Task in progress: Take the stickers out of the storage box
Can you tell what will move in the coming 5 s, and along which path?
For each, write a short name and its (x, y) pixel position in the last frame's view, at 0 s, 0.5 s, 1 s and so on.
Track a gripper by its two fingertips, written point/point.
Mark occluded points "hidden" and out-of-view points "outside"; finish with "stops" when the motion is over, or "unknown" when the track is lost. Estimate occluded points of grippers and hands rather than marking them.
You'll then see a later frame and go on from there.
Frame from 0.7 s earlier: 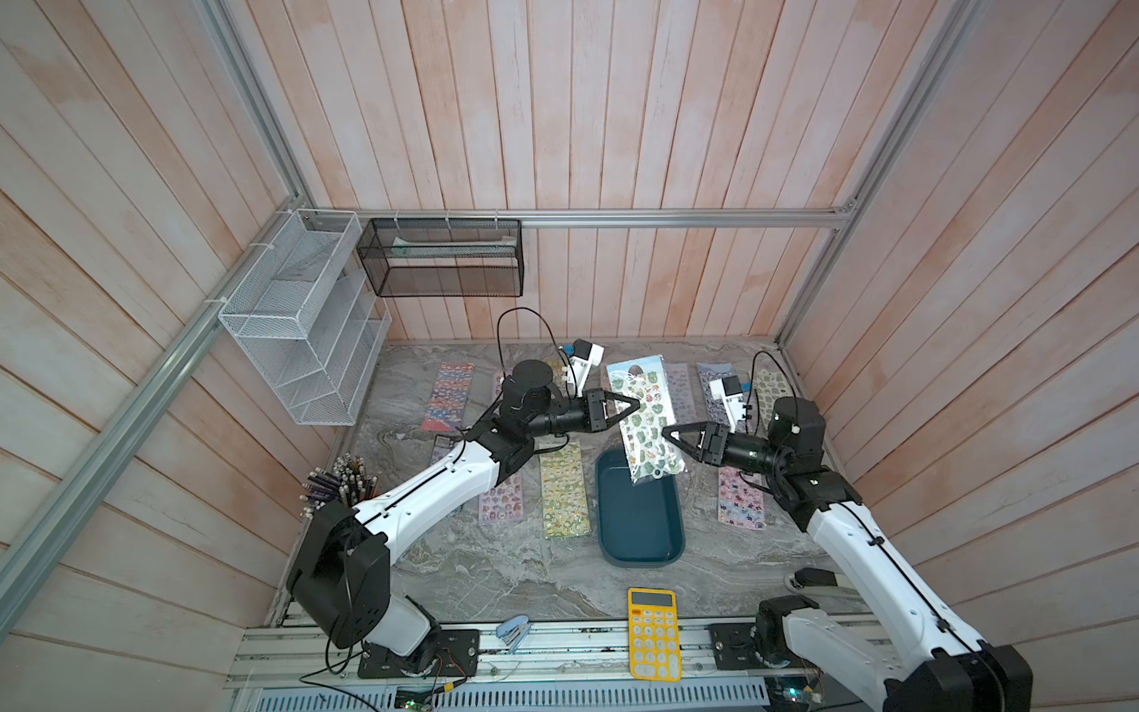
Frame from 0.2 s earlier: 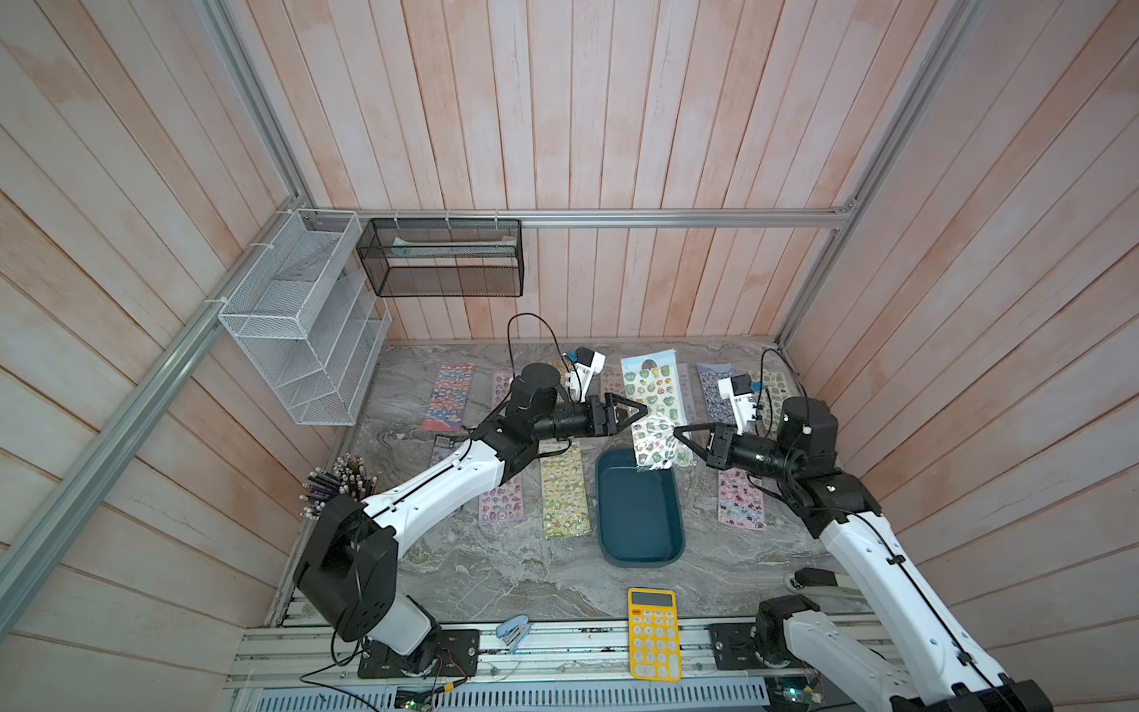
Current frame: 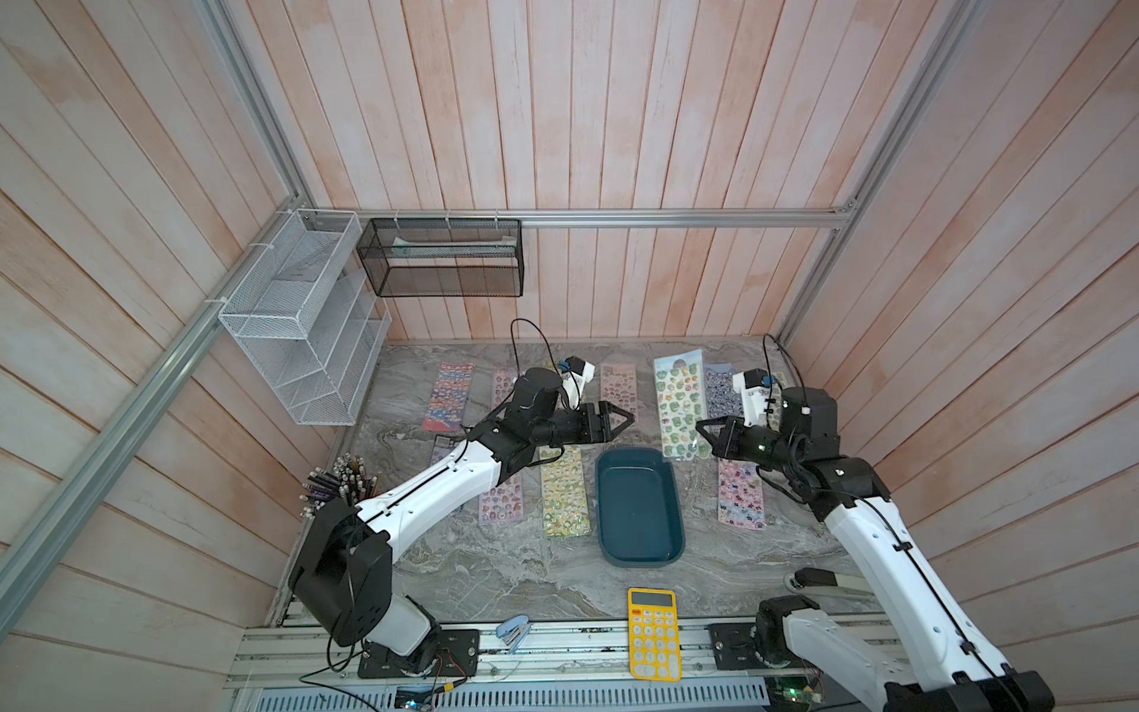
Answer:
white sticker sheet with green stickers: (682, 404) (697, 460) (685, 477) (673, 475) (675, 475) (678, 475) (680, 481) stops
robot's left gripper: (608, 422)/(633, 419) (586, 461)/(616, 459) (585, 469)/(614, 468) (582, 470)/(611, 468) (590, 476)/(618, 475) (598, 468)/(624, 467) (566, 467)/(597, 466) (574, 487)/(604, 485) (581, 482)/(610, 480) (586, 477)/(615, 474) (536, 398)/(577, 395)
robot's right gripper: (699, 425)/(699, 425) (721, 476)/(722, 477) (695, 486)/(695, 486) (683, 488)/(684, 488) (691, 482)/(691, 483) (693, 483)/(693, 483) (697, 491)/(697, 492) (699, 493)/(718, 500) (709, 483)/(732, 490) (714, 479)/(737, 487) (746, 406)/(796, 419)

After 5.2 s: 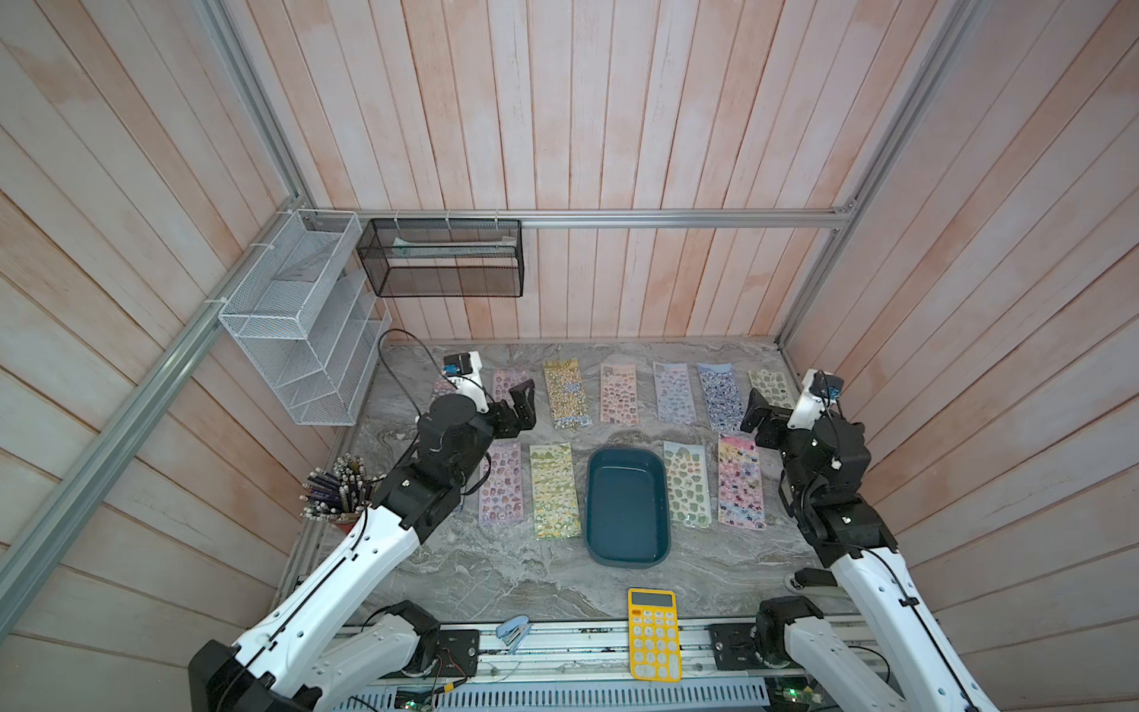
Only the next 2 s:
robot's left gripper: (487, 389)/(532, 383) (442, 431)/(492, 434) (431, 448)/(477, 447) (423, 436)/(467, 436) (420, 430)/(463, 429)
robot's right gripper: (754, 390)/(808, 401) (719, 433)/(767, 433) (709, 443)/(754, 442) (712, 434)/(756, 433) (714, 429)/(758, 428)

